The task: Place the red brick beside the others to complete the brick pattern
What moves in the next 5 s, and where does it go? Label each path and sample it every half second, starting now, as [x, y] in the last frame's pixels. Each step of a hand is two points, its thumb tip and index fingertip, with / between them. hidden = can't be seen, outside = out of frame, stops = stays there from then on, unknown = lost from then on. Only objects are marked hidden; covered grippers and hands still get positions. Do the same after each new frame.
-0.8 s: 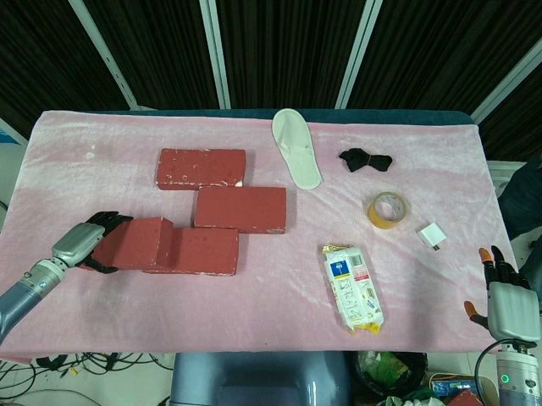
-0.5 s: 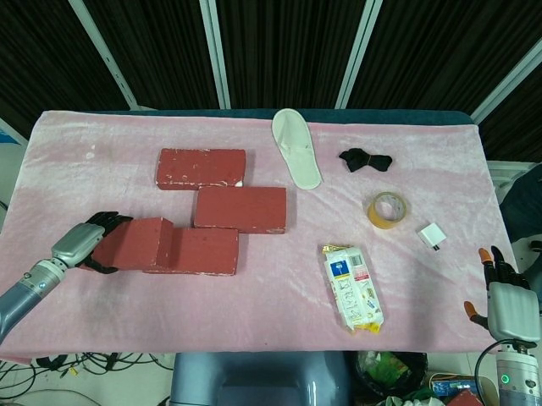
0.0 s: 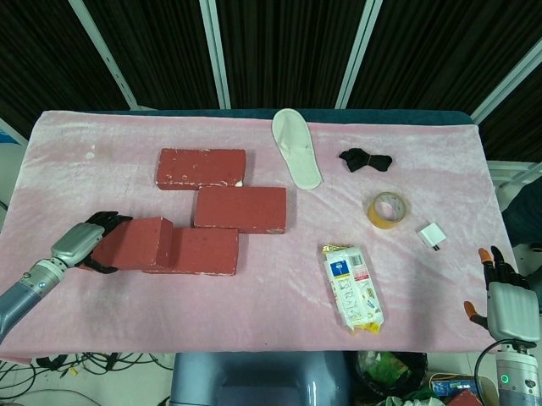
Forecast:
red brick: [128, 244] [127, 243] [122, 217] [122, 190] [132, 187] [145, 193] [150, 198] [150, 200] [149, 202] [147, 204] [147, 207]
left robot hand: [117, 269]/[132, 218] [116, 268]/[131, 217] [109, 243]/[124, 190] [109, 216]/[124, 162] [121, 211]/[137, 160] [134, 216]/[150, 167] [139, 220]/[156, 172] [139, 221]/[156, 174] [137, 223]/[155, 176] stops
right robot hand: [467, 303]/[482, 249] [467, 303]/[482, 249] [463, 301]/[476, 247] [458, 298]/[468, 245] [457, 297]/[468, 244] [459, 297]/[472, 244] stops

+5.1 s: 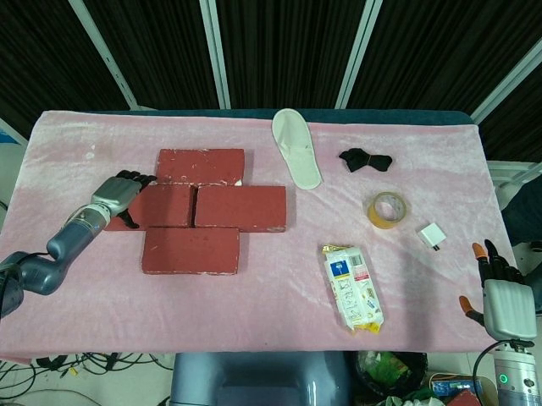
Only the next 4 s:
left robot hand: [138, 226]/[156, 178] [117, 222]/[132, 168] [75, 231]/[86, 189] [75, 244]/[85, 200] [88, 248]/[98, 203] [94, 249]/[104, 204] [92, 249]/[104, 203] [74, 251]/[85, 197] [49, 255]/[45, 191]

